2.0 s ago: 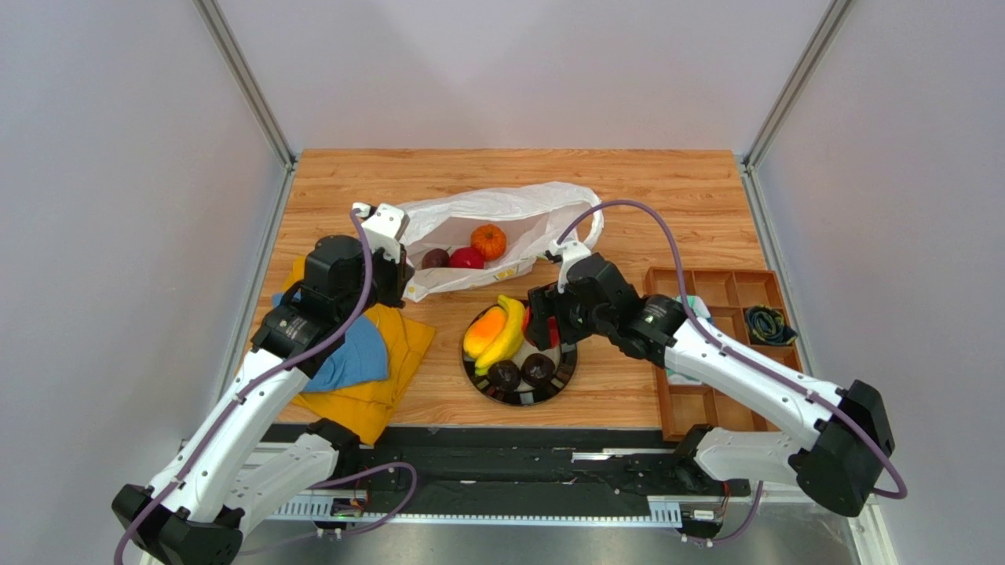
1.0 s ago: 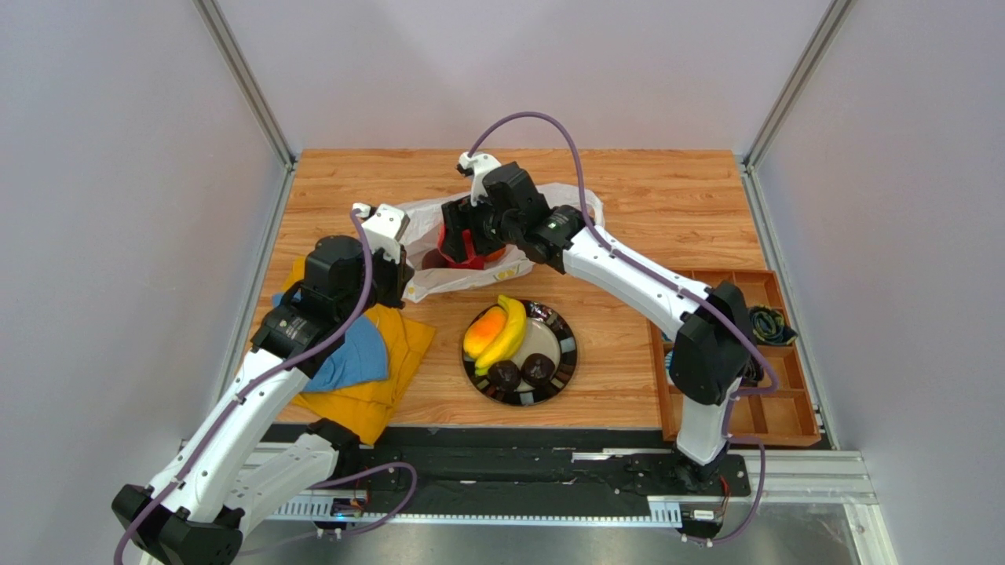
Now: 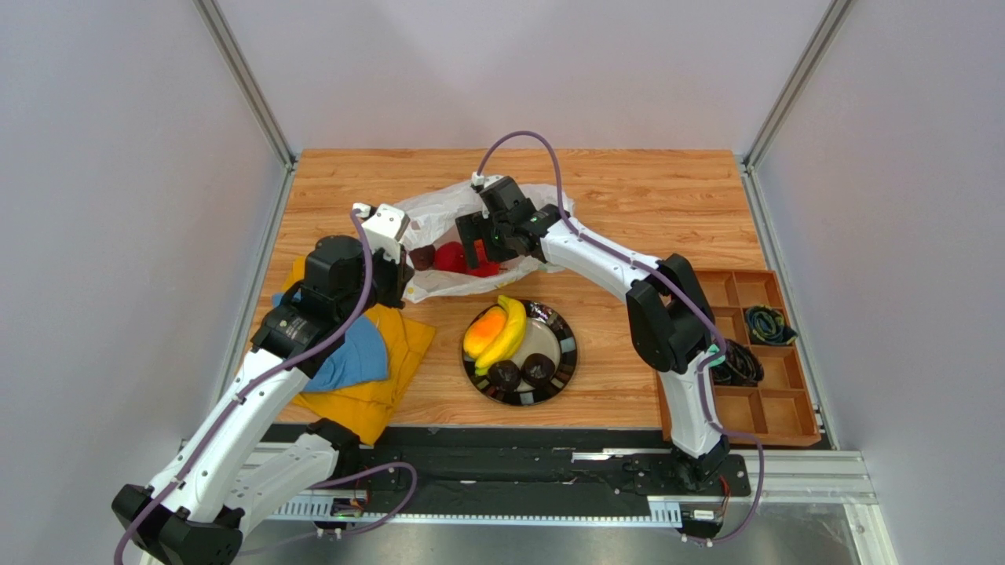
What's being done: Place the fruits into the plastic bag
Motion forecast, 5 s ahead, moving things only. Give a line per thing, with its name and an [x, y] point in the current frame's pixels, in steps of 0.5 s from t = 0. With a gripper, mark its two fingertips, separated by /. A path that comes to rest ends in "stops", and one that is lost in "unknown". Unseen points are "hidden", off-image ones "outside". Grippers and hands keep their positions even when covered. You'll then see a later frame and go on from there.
dark round fruit: [539, 370] [539, 370] [539, 370] [539, 370] [539, 370] [539, 370] [539, 367] [540, 357] [509, 316] [466, 267] [452, 258]
robot's right gripper: [469, 262]/[507, 250] [466, 264]/[503, 252] [458, 254]/[494, 234] [495, 324]/[525, 304] [520, 354]/[554, 341] [523, 362]/[560, 354] [528, 366]/[556, 361] [531, 358]/[559, 351] [502, 333]/[525, 317] [454, 268]/[479, 256] [441, 258]/[468, 248]

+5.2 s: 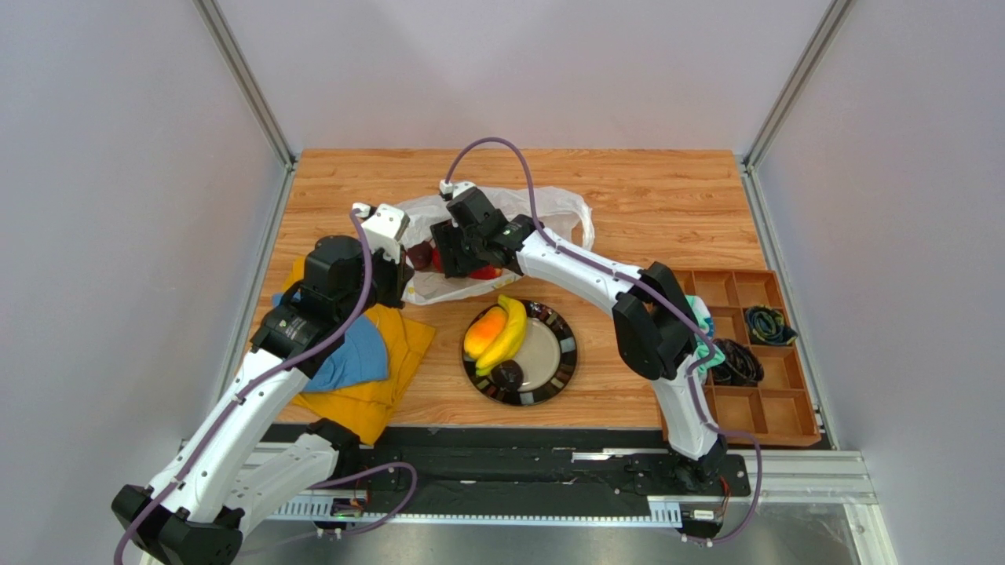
dark round fruit: [507, 375] [507, 375] [507, 375] [507, 375] [507, 375] [507, 375] [507, 376] [507, 377] [514, 373] [505, 339] [468, 274]
robot's right gripper: [446, 267]/[475, 256] [440, 266]/[478, 252] [441, 267]/[477, 253] [434, 295]/[460, 271] [480, 358]/[502, 336] [496, 372]/[524, 355] [499, 384]/[526, 368] [501, 383]/[519, 372] [509, 384]/[527, 373] [500, 341]/[518, 328] [459, 264]/[479, 253]

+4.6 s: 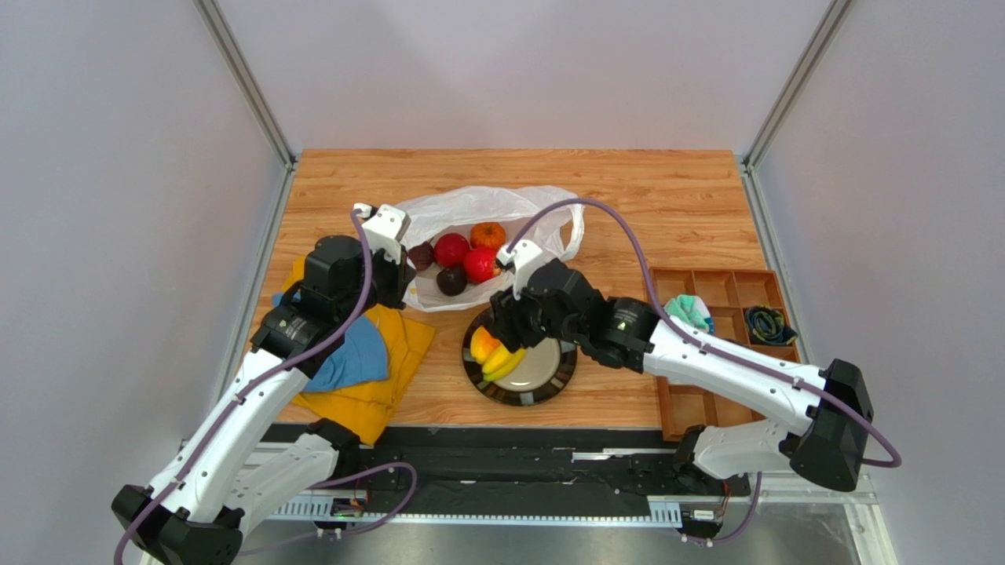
dark round fruit: [502, 331] [462, 263] [460, 276] [463, 286] stops
robot's right gripper: [493, 329]/[512, 315] [455, 264]/[474, 253] [457, 281]/[475, 271] [454, 290]/[486, 273] [453, 290]/[483, 275] [453, 268]/[485, 255] [486, 316]/[513, 307] [504, 337]/[531, 333] [512, 328]/[538, 330] [508, 329]/[534, 332] [512, 325]/[527, 327]

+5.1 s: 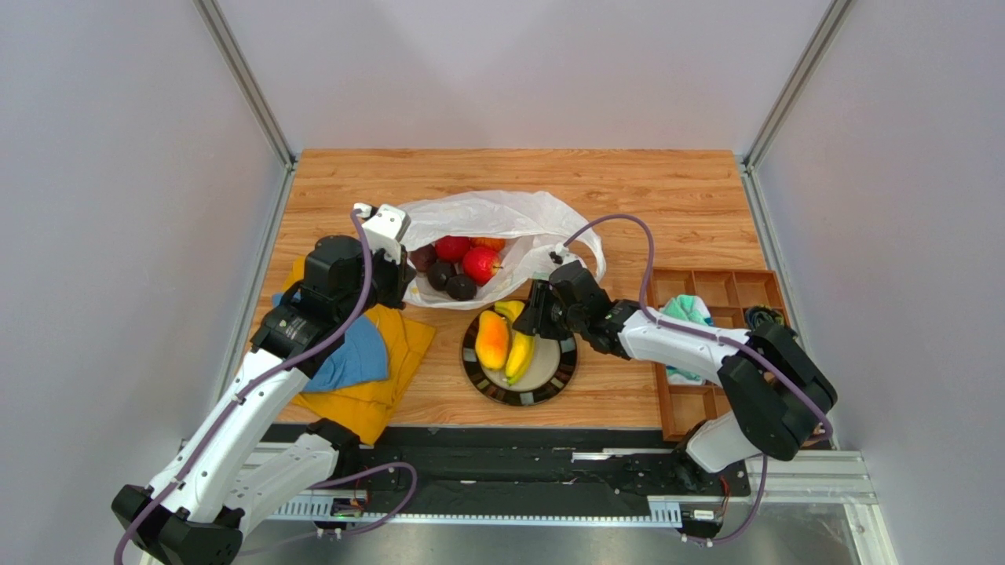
yellow banana bunch: [518, 341] [536, 340] [534, 339] [496, 295] [469, 262] [472, 253] [475, 259] [475, 265] [469, 270] [458, 274] [457, 273]
robot's right gripper: [516, 325]/[531, 327] [535, 331]/[550, 331] [528, 331]/[541, 325] [491, 285]/[503, 278] [465, 246]/[477, 244] [465, 233]/[478, 232] [468, 243]/[483, 240] [463, 247]/[491, 242] [459, 250]/[492, 242] [449, 263]/[481, 250] [479, 333]/[510, 321]

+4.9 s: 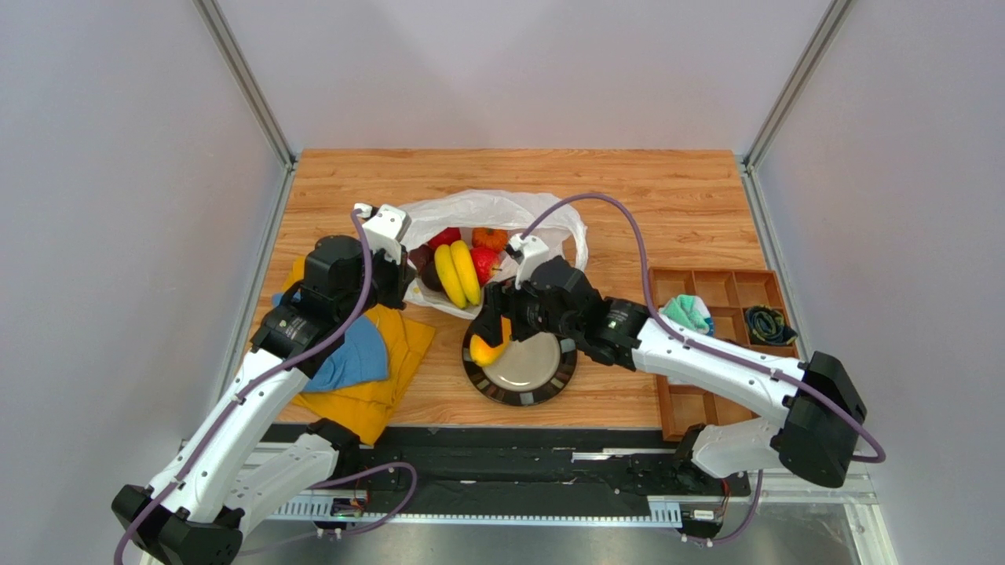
orange-yellow mango: [492, 339] [492, 339] [493, 339] [494, 331] [497, 331] [503, 330] [515, 341] [484, 330] [486, 257] [471, 266] [457, 290]
robot's right gripper: [472, 326]/[503, 313] [486, 343]/[519, 339] [483, 351]/[518, 350] [477, 341]/[513, 342] [476, 332]/[517, 339] [487, 331]/[514, 336] [501, 344]/[528, 345] [474, 361]/[498, 345] [474, 282]/[499, 269] [453, 287]/[477, 277] [443, 290]/[467, 280]

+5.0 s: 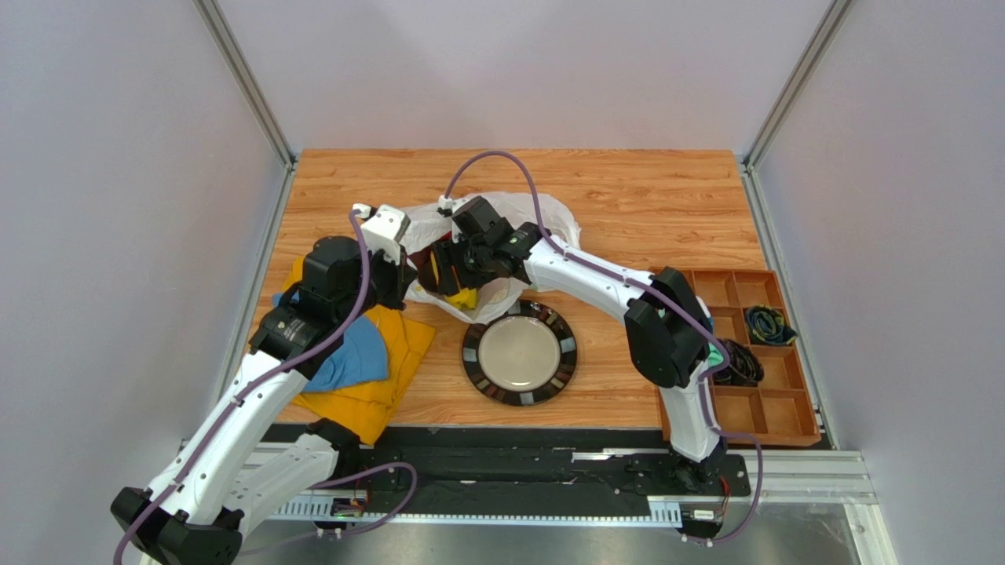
white plastic bag: [488, 254] [488, 254] [488, 254] [488, 254] [488, 254] [493, 222] [500, 240] [489, 188] stops
robot's left gripper: [416, 271]/[416, 271] [416, 271]/[416, 271] [414, 271]/[414, 271] [414, 271]/[414, 271] [415, 267]/[415, 267] [384, 154]/[384, 154] [413, 177]/[413, 177] [400, 150]/[400, 150] [405, 165]/[420, 168] [383, 155]/[430, 166] [323, 209]/[375, 213]
robot's right gripper: [443, 290]/[467, 280] [438, 291]/[473, 278] [460, 272]/[497, 256] [554, 259]/[598, 249] [571, 262]/[572, 262] [575, 96]/[575, 96] [569, 127]/[569, 127] [571, 89]/[571, 89] [552, 133]/[572, 132] [554, 135]/[591, 132] [614, 202]/[657, 202]

